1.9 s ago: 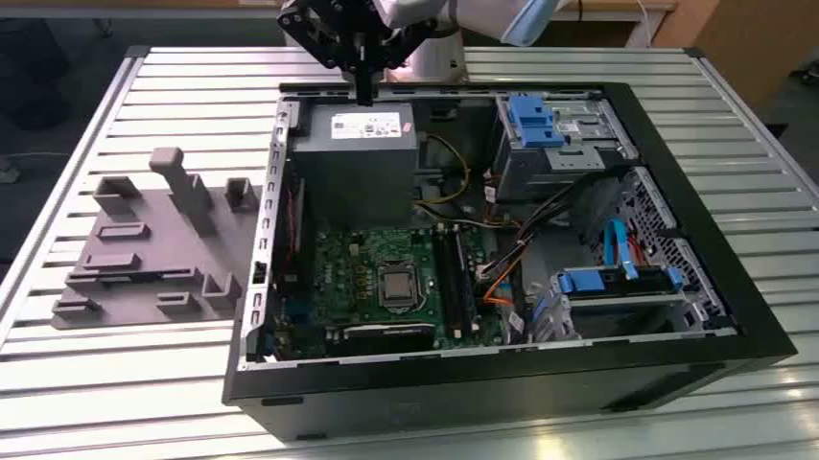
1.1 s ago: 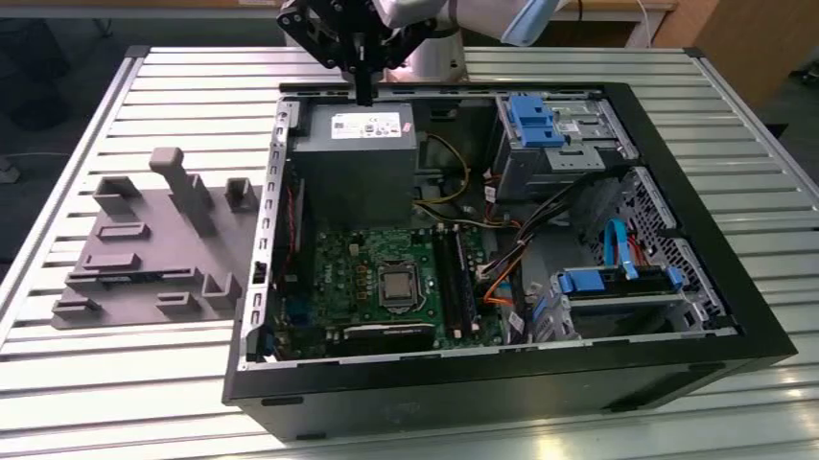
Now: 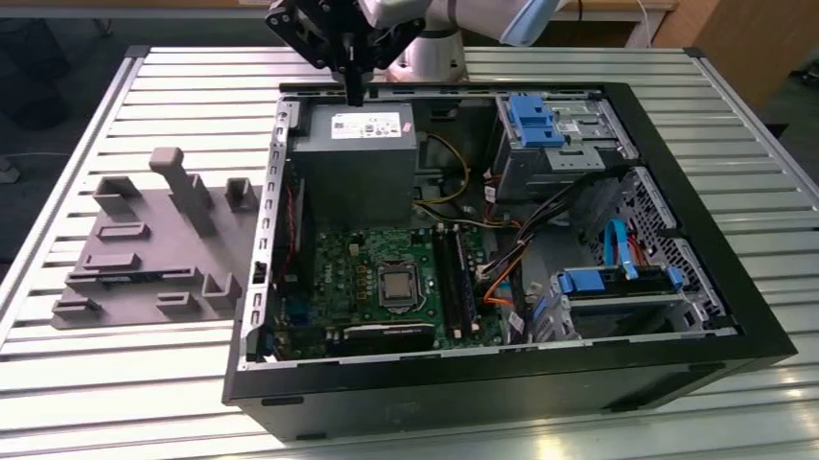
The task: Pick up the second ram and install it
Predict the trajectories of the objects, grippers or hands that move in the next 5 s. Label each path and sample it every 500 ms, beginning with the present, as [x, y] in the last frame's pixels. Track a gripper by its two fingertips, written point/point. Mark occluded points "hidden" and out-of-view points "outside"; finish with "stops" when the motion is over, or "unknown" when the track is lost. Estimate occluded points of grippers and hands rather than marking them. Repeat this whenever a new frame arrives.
black robot gripper: [352, 105]/[360, 105] [344, 105]/[351, 105] [335, 106]/[343, 106] [328, 108]/[336, 108] [322, 111]/[330, 111] [315, 114]/[323, 114] [305, 116]/[312, 116] [293, 119]/[300, 119] [279, 121]/[287, 121] [265, 122]/[272, 122] [249, 123]/[257, 123]

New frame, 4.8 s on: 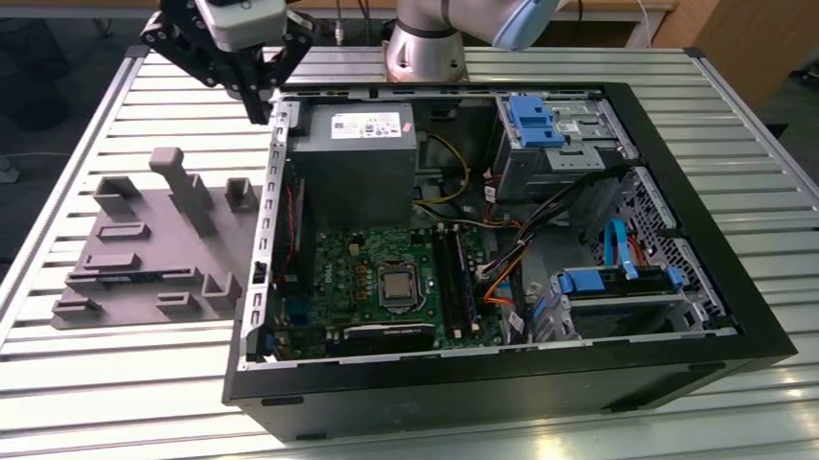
black robot gripper: [256, 123]/[264, 123] [239, 123]/[247, 123] [223, 124]/[231, 124] [208, 126]/[216, 126] [194, 127]/[201, 127] [179, 129]/[187, 129] [171, 131]/[180, 131] [167, 132]/[176, 132] [155, 133]/[164, 133] [146, 137]/[155, 137] [138, 144]/[146, 144]

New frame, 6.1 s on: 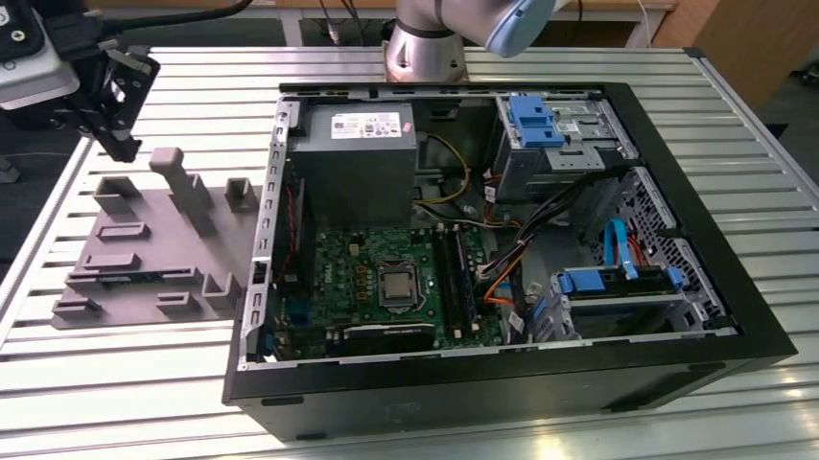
black robot gripper: [119, 160]/[128, 160] [109, 165]/[118, 165] [98, 170]/[107, 170] [93, 175]/[102, 175] [93, 181]/[102, 181] [89, 189]/[98, 189] [85, 194]/[94, 194] [82, 195]/[91, 195] [78, 195]/[87, 195] stops

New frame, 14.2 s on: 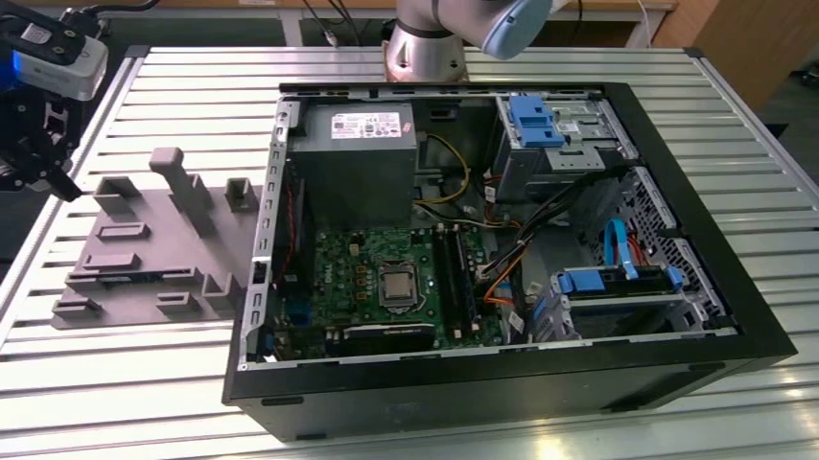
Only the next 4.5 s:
black robot gripper: [70, 199]/[78, 194] [68, 203]/[81, 191] [66, 207]/[84, 188] [64, 210]/[86, 186] [63, 213]/[85, 185] [61, 216]/[85, 184] [61, 219]/[85, 186] [64, 224]/[86, 190] stops

